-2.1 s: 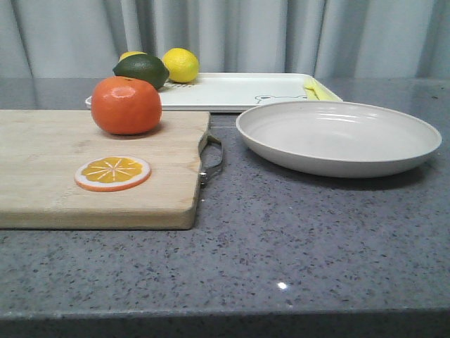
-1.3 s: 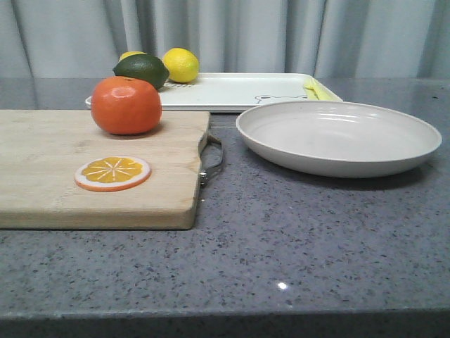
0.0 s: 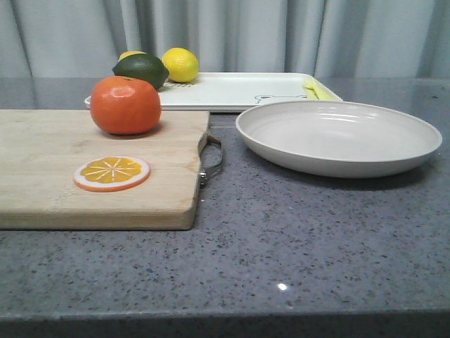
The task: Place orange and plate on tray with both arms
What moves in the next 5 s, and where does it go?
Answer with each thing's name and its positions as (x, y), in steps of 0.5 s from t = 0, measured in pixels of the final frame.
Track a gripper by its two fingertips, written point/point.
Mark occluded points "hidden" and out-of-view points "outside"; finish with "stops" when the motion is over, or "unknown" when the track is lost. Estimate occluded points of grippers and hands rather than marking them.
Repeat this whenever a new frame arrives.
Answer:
whole orange: (126, 106) (126, 106) (126, 106) (126, 106) (126, 106) (126, 106) (126, 106) (129, 98) (177, 76) (294, 74) (328, 111)
robot's left gripper: outside outside outside outside (12, 3)/outside (99, 55)/(146, 50) (107, 88)/(154, 82) (111, 95)/(151, 91) (163, 55)/(201, 49) (304, 74)/(349, 70) (311, 98)/(356, 96)

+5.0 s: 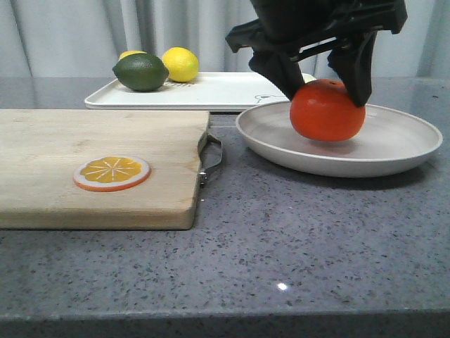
whole orange: (328, 111) (327, 113) (328, 120) stops
robot's left gripper: (311, 98)/(356, 96) (309, 100)/(358, 99) (308, 100)/(359, 99) (317, 29)/(353, 23) (295, 6)/(295, 6) outside outside outside stops
robot's right gripper: outside outside outside outside outside outside outside outside outside (416, 107)/(449, 114) (423, 129)/(434, 131)

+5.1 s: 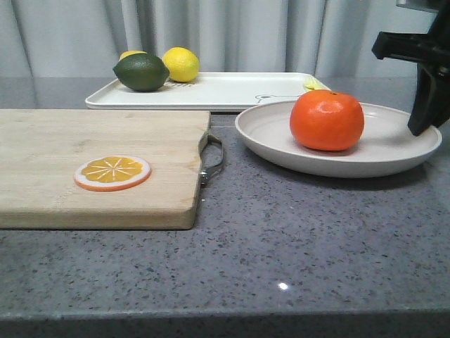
whole orange: (327, 120) (310, 88) (292, 55) (257, 56) (243, 68) (245, 73) (241, 77) stops
round white plate: (338, 139) (319, 106) (300, 73) (262, 70) (246, 78) (246, 82) (243, 87) stops
robot's right gripper: (426, 130)/(429, 130) (424, 119)/(428, 120) (379, 70)/(382, 71) (324, 58)/(326, 59) (308, 83)/(310, 84) (304, 88)/(307, 89) (301, 71)/(312, 76) (329, 47)/(329, 47) outside outside outside

